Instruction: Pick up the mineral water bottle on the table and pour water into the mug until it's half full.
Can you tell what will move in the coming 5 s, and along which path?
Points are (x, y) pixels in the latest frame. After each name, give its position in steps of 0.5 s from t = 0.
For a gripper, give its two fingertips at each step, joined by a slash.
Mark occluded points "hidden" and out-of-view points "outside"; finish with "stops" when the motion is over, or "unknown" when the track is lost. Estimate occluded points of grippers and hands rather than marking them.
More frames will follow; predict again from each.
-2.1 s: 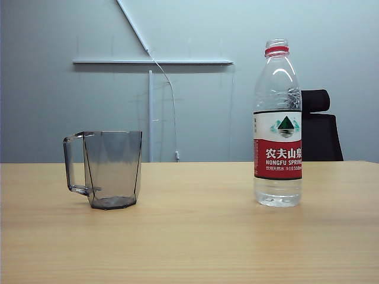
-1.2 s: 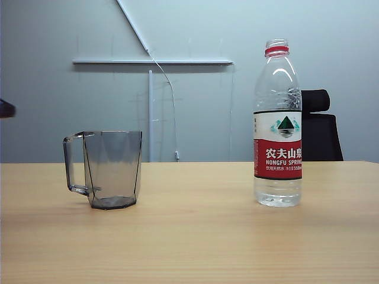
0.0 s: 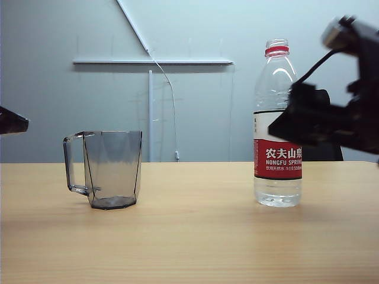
clear water bottle with red label: (278, 125) (278, 125) (278, 125) (274, 121) (261, 113) (205, 90) (180, 100) (186, 106) (188, 113) (190, 110) (191, 109)
robot's left gripper: (31, 130)/(31, 130) (31, 130)/(31, 130) (31, 130)/(31, 130) (31, 128)/(31, 128) (31, 129)/(31, 129) (4, 126)/(4, 126) outside stops
robot's right gripper: (270, 131)/(318, 137) (248, 137)/(293, 142) (243, 132)/(285, 137) (255, 133)/(275, 134) (246, 118)/(267, 115) (190, 104)/(205, 94) (175, 119)/(184, 103) (182, 129)/(186, 110) (188, 133)/(189, 113) (191, 128)/(189, 107) (195, 126)/(192, 105)

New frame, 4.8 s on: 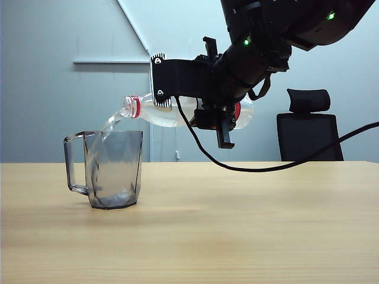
clear water bottle with red label: (190, 109) (192, 109) (194, 109) (194, 108) (194, 108) (194, 108) (195, 108) (197, 112) (198, 98) (219, 97) (256, 124)
robot's right gripper: (193, 126)/(190, 105) (195, 125)/(193, 105) (196, 125)/(193, 105) (197, 125)/(194, 104) (197, 124)/(194, 104) (197, 124)/(194, 103) (197, 124)/(194, 104) (196, 131)/(200, 112) (189, 117)/(203, 106) (204, 104)/(224, 106) (237, 132)/(258, 135)

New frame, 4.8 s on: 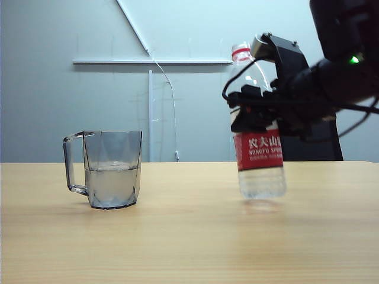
clear water bottle with red label: (254, 124) (259, 125) (263, 125) stops
robot's right gripper: (233, 128)/(254, 131) (234, 132)/(265, 137) (233, 115)/(276, 122) (260, 109)/(305, 119) (304, 48)/(349, 69) (372, 33)/(372, 33) (378, 29)/outside outside outside outside outside

